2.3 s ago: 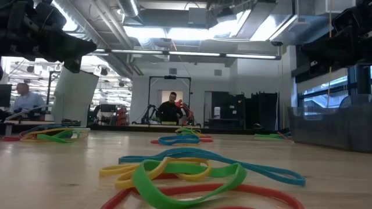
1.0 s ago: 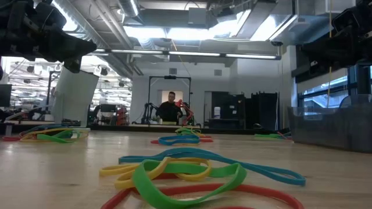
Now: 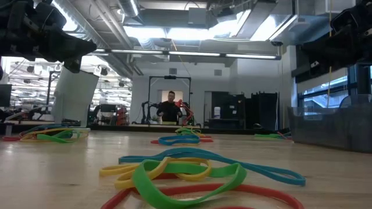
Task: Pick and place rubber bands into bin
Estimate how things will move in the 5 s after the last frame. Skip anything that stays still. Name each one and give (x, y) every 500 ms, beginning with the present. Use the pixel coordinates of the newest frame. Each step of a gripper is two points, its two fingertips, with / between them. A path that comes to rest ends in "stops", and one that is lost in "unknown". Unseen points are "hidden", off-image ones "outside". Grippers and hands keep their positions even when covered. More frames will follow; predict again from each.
green rubber band: (187, 138) (187, 138) (187, 138) (187, 138) (187, 138) (187, 138) (187, 138) (187, 138) (187, 138) (198, 118) (215, 86)
robot's right gripper: (305, 47)/(303, 48) (304, 27)/(304, 27) (259, 4)/(259, 4) (206, 39)/(206, 39) (190, 69)/(192, 70) (209, 109)/(215, 110) (196, 115)/(203, 116) (190, 127)/(198, 126) (191, 143)/(198, 142) (191, 137)/(191, 137) (185, 79)/(185, 79)

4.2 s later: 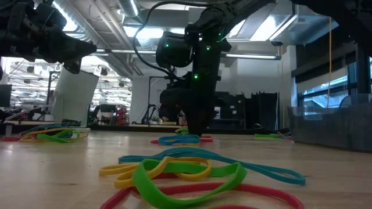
green rubber band: (187, 138) (205, 105) (223, 73) (254, 77) (295, 105) (336, 132) (333, 137) (332, 138) stops
robot's left gripper: (96, 49)/(96, 49) (96, 50)/(96, 49) (96, 50)/(96, 50) (96, 47)/(96, 47) (96, 46)/(96, 46) (97, 47)/(97, 47) (101, 43)/(101, 43) (109, 26)/(109, 26) (146, 24)/(146, 24) (157, 57)/(157, 57) (147, 69)/(147, 69)
robot's right gripper: (192, 144)/(195, 144) (178, 112)/(179, 112) (206, 64)/(206, 64) (280, 48)/(280, 48) (339, 109)/(339, 109) (347, 130)/(349, 131) (338, 114)/(345, 116) (331, 84)/(337, 87) (336, 81)/(339, 84) (325, 79)/(326, 82) (287, 64)/(290, 69)

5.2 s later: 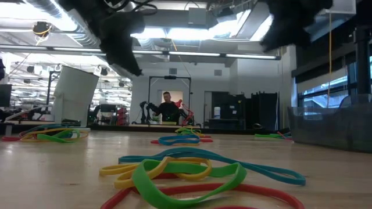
black rubber band: (58, 132) (58, 132) (58, 132) (58, 132) (58, 132) (58, 132) (58, 132) (57, 132) (57, 132) (56, 132) (53, 125)
robot's left gripper: (139, 76)/(139, 76) (129, 83)/(129, 83) (82, 105)/(81, 104) (64, 118)/(62, 118) (68, 125)/(64, 125) (56, 136)/(51, 137) (58, 129)/(56, 131) (59, 121)/(57, 121) (65, 122)/(63, 122) (54, 130)/(51, 130) (45, 127)/(45, 127)
robot's right gripper: (260, 44)/(263, 50) (236, 21)/(239, 28) (240, 29)/(243, 35) (242, 33)/(245, 39) stops

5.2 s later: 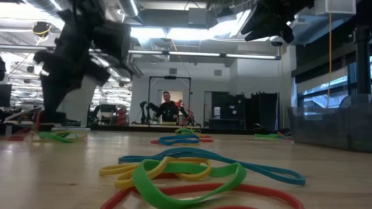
black rubber band: (51, 117) (71, 109) (68, 113) (74, 128) (76, 129) (73, 114) (70, 99) (151, 52) (246, 30) (284, 51) (307, 81)
red rubber band: (24, 128) (45, 123) (42, 125) (37, 137) stops
blue rubber band: (41, 122) (59, 118) (59, 120) (73, 133) stops
robot's left gripper: (48, 113)/(48, 113) (69, 107)/(69, 107) (66, 110)/(65, 110) (67, 111)/(66, 111) (77, 112)/(78, 112) (69, 130)/(70, 132) (60, 114)/(60, 114) (153, 59)/(153, 59) (257, 30)/(257, 30) (335, 54)/(335, 54) (337, 90)/(338, 90)
robot's right gripper: (242, 33)/(246, 39) (242, 33)/(246, 39) (242, 33)/(246, 39) (243, 33)/(246, 39) (243, 33)/(246, 40) (243, 33)/(246, 40) (243, 33)/(246, 40) (246, 21)/(250, 28) outside outside outside/(288, 3)

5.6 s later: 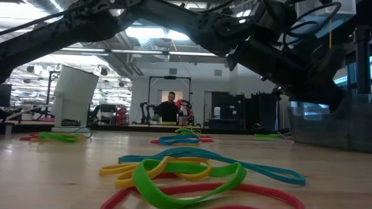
black rubber band: (336, 116) (336, 124) (336, 131) (336, 137) stops
robot's left gripper: (338, 102)/(349, 100) (332, 89)/(344, 86) (315, 105)/(330, 104) (310, 69)/(323, 64) (258, 72)/(259, 72) (204, 96)/(204, 96) (157, 87)/(157, 87) (113, 57)/(113, 57) (97, 57)/(97, 57) stops
robot's right gripper: outside/(288, 3) (291, 1)/(293, 7) (296, 1)/(297, 9) (309, 12)/(311, 18) (307, 17)/(310, 23) (286, 29)/(290, 34) (247, 40)/(251, 44) (208, 54)/(213, 57) (191, 75)/(196, 78) (188, 115)/(193, 116) (184, 125)/(190, 126)

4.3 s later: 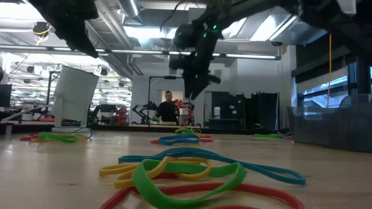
yellow rubber band: (191, 132) (191, 132) (192, 131) (194, 121) (208, 88) (245, 54) (296, 28) (320, 69) (336, 109) (343, 128) (343, 133)
robot's left gripper: (97, 57)/(97, 57) (98, 59)/(98, 59) (97, 60)/(97, 60) (96, 61)/(96, 61) (96, 61)/(96, 61) (96, 60)/(96, 60) (109, 42)/(109, 42) (133, 33)/(133, 33) (152, 17)/(152, 16) (165, 4)/(165, 4) (165, 5)/(165, 5)
robot's right gripper: (186, 99)/(192, 100) (189, 126)/(194, 127) (185, 125)/(188, 126) (193, 114)/(193, 114) (206, 64)/(206, 64) (245, 34)/(245, 34) (298, 14)/(298, 14) (333, 62)/(333, 62) (339, 109)/(340, 109) (343, 115)/(347, 117) (351, 115)/(355, 118)

